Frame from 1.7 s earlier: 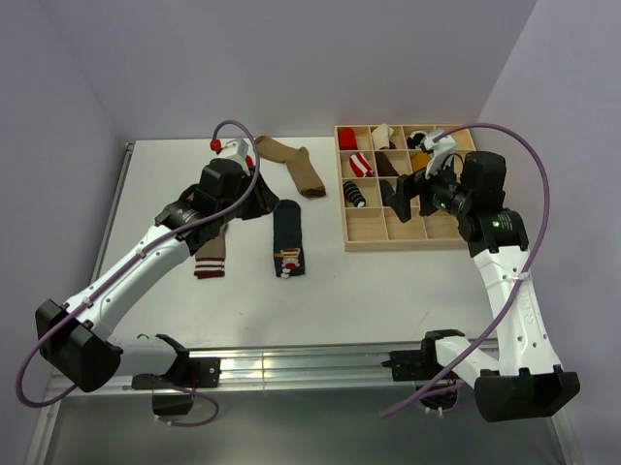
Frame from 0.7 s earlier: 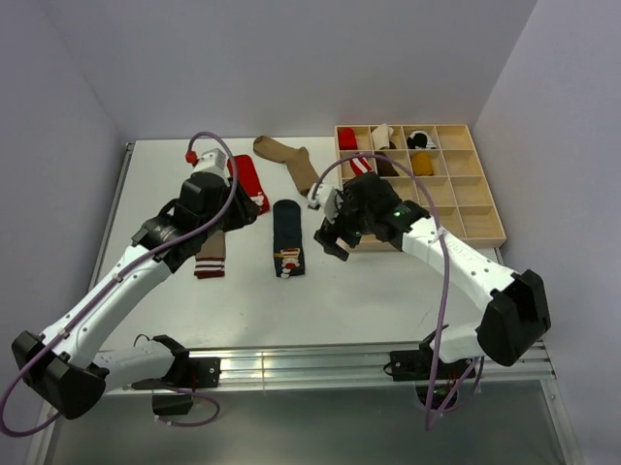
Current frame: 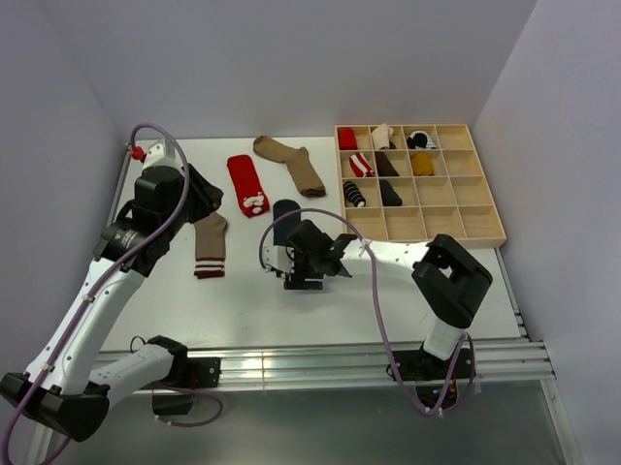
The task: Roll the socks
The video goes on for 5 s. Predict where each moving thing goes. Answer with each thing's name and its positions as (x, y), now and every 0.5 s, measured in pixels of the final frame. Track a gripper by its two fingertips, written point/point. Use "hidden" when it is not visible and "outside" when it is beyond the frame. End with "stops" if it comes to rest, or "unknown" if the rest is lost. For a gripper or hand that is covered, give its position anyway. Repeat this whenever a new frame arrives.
navy patterned sock: (288, 238) (288, 238) (288, 238) (292, 241) (299, 245) (302, 245) (304, 244) (305, 242) (306, 241) (304, 240) (299, 244)
robot's left gripper: (209, 197)/(220, 191) (211, 197)/(222, 191) (221, 217)/(230, 211) (235, 240)/(241, 236) (271, 249)/(277, 247) (299, 262)/(307, 263) (302, 266)/(312, 269) (299, 264)/(309, 267) (299, 267)/(308, 269) (304, 268)/(304, 268) (296, 272)/(297, 272)
robot's right gripper: (305, 282)/(305, 255) (299, 277)/(298, 258) (296, 271)/(296, 264) (301, 268)/(301, 264) (313, 279)/(314, 278) (315, 275)/(316, 274) (314, 265)/(314, 265) (315, 265)/(316, 264) (315, 261)/(316, 261) (315, 260)/(316, 260) (321, 252)/(327, 248)

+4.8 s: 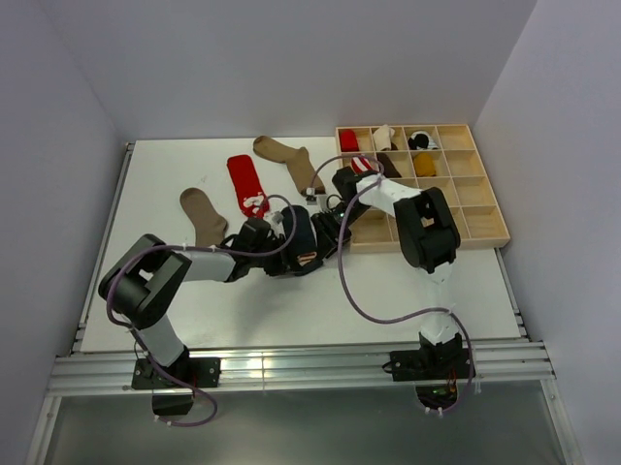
navy patterned sock: (301, 240) (295, 253) (289, 266) (289, 268) (289, 268) (289, 268) (294, 269) (299, 272) (300, 270) stops
robot's left gripper: (301, 269)/(301, 269) (293, 286)/(294, 286) (286, 301)/(287, 300) (287, 301)/(288, 300) (288, 301)/(288, 300) (288, 300)/(290, 299) (291, 288)/(294, 285) (284, 278)/(289, 275) (291, 274)/(298, 273) (296, 278)/(304, 279) (295, 282)/(302, 284)
robot's right gripper: (318, 259)/(325, 257) (330, 257)/(336, 249) (316, 287)/(316, 271) (302, 308)/(298, 293) (300, 306)/(296, 294) (299, 299)/(298, 295) (303, 289)/(303, 286) (309, 294)/(308, 292) (308, 293)/(308, 292) stops

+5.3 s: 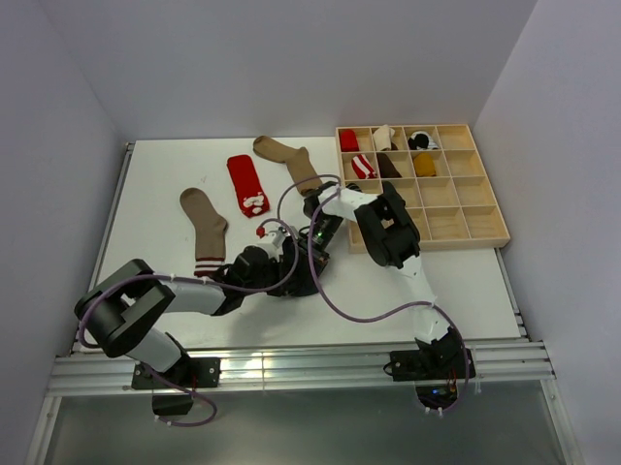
navy patterned sock: (301, 266) (303, 271) (298, 274) (298, 276) (299, 278) (299, 278) (297, 278) (295, 280) (299, 283) stops
robot's left gripper: (299, 284)/(301, 284) (306, 289)/(306, 289) (296, 293)/(296, 293) (296, 300)/(296, 300) (295, 302)/(295, 302) (295, 303)/(295, 303) (294, 301)/(294, 301) (290, 294)/(291, 293) (269, 288)/(276, 284) (279, 274)/(288, 276) (288, 289)/(298, 293)
robot's right gripper: (307, 287)/(308, 287) (310, 275)/(313, 271) (327, 269)/(330, 260) (318, 306)/(316, 291) (307, 311)/(304, 299) (307, 314)/(304, 302) (306, 303)/(305, 299) (306, 297)/(306, 295) (312, 300)/(312, 298) stops

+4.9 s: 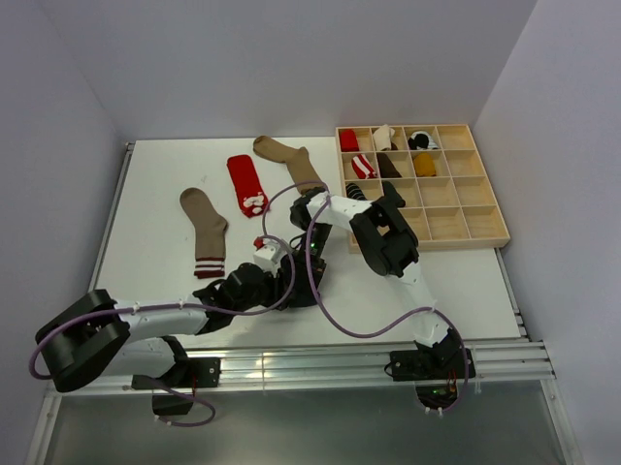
robot's left gripper: (287, 288)/(297, 292) (294, 288)/(304, 292) (296, 290)/(305, 293) (302, 291)/(304, 292) (305, 287)/(307, 287) (301, 288)/(303, 287) (303, 294)/(305, 293) (303, 302)/(305, 301) (303, 302)/(305, 301) (304, 302)/(305, 301) (296, 298)/(300, 293)
robot's right gripper: (310, 299)/(311, 298) (310, 298)/(311, 297) (310, 296)/(311, 296) (310, 294)/(312, 293) (311, 278)/(314, 274) (320, 267)/(324, 259) (328, 298)/(327, 280) (312, 304)/(309, 288) (313, 312)/(310, 298) (312, 307)/(311, 302) (312, 300)/(311, 296)

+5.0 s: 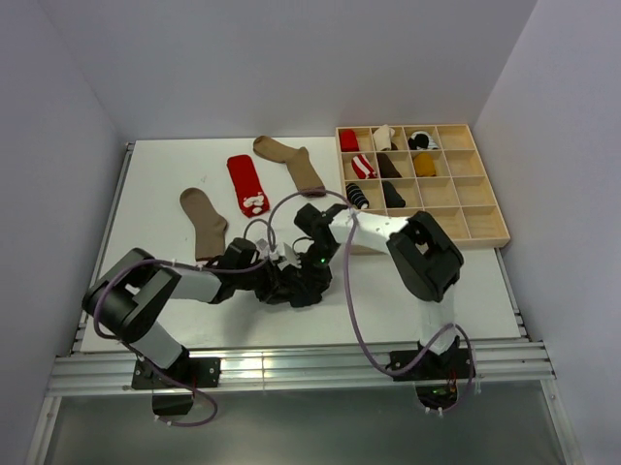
navy patterned sock: (304, 285) (305, 283) (305, 283) (306, 283) (309, 283) (311, 282) (313, 282) (313, 282) (313, 290) (313, 296) (312, 296)
robot's left gripper: (295, 297)/(299, 292) (278, 281)/(284, 278) (292, 284)/(301, 286) (293, 285)/(304, 290) (297, 284)/(309, 290) (307, 288)/(309, 288) (311, 287)/(311, 287) (309, 286)/(309, 286) (310, 299)/(310, 299) (308, 305)/(308, 305) (308, 305)/(308, 305)
robot's right gripper: (312, 299)/(311, 295) (313, 296)/(313, 294) (312, 295)/(313, 294) (313, 296)/(313, 294) (313, 296)/(314, 294) (315, 295)/(317, 293) (315, 283)/(318, 278) (332, 267)/(336, 256) (330, 306)/(328, 286) (322, 314)/(318, 294) (318, 316)/(315, 304)

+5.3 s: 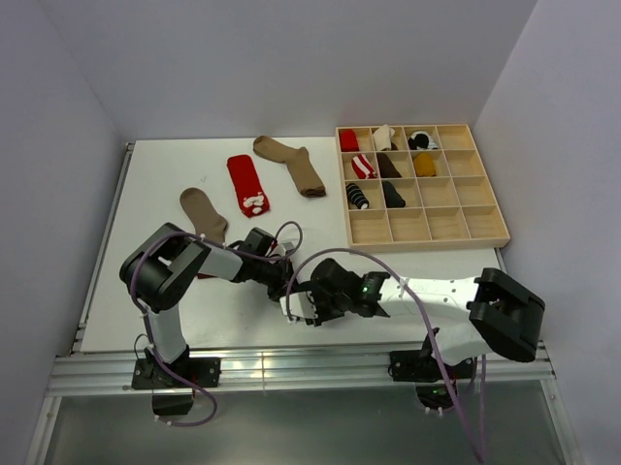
robot's left gripper: (307, 304)/(308, 304) (295, 293)/(300, 290) (275, 276)/(284, 273) (286, 285)/(298, 288) (292, 284)/(305, 289) (303, 287)/(306, 288) (307, 286)/(307, 286) stops
robot's right gripper: (317, 311)/(315, 304) (316, 298)/(315, 293) (315, 295)/(315, 292) (314, 293)/(315, 291) (315, 293)/(316, 290) (317, 292)/(318, 290) (319, 288)/(323, 281) (328, 256)/(334, 245) (343, 275)/(347, 258) (329, 300)/(328, 281) (325, 306)/(321, 289)

